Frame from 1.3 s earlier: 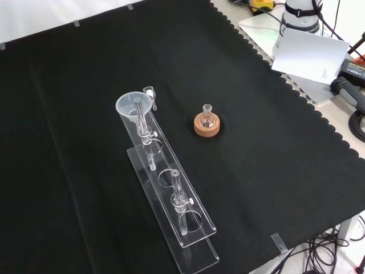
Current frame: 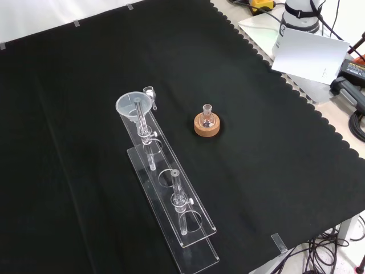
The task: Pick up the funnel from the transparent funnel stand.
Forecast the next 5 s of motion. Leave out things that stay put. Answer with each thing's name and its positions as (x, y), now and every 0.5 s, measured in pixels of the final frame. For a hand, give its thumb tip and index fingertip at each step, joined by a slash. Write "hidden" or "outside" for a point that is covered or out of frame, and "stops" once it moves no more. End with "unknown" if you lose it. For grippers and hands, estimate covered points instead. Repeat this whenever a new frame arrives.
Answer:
white five-fingered robot hand: outside outside outside (169, 74)/(99, 61) (168, 90)/(100, 83) (168, 104)/(101, 102) (166, 108)/(102, 107) (162, 111)/(100, 111) (160, 107)/(100, 107) (157, 102)/(99, 102) (157, 102)/(101, 104)

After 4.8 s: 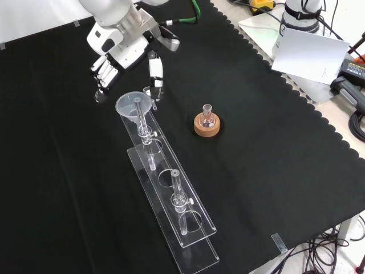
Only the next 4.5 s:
translucent plastic funnel: (135, 109) (135, 109) (135, 109) (135, 109) (136, 108) (136, 105) (136, 100) (137, 86) (137, 71) (149, 60)
white five-fingered robot hand: (156, 100)/(99, 100) (158, 106)/(103, 109) (160, 109)/(105, 115) (160, 110)/(109, 118) (160, 112)/(112, 120) (157, 110)/(111, 115) (155, 106)/(111, 109) (157, 93)/(110, 92) (159, 80)/(109, 75) (169, 70)/(121, 64)

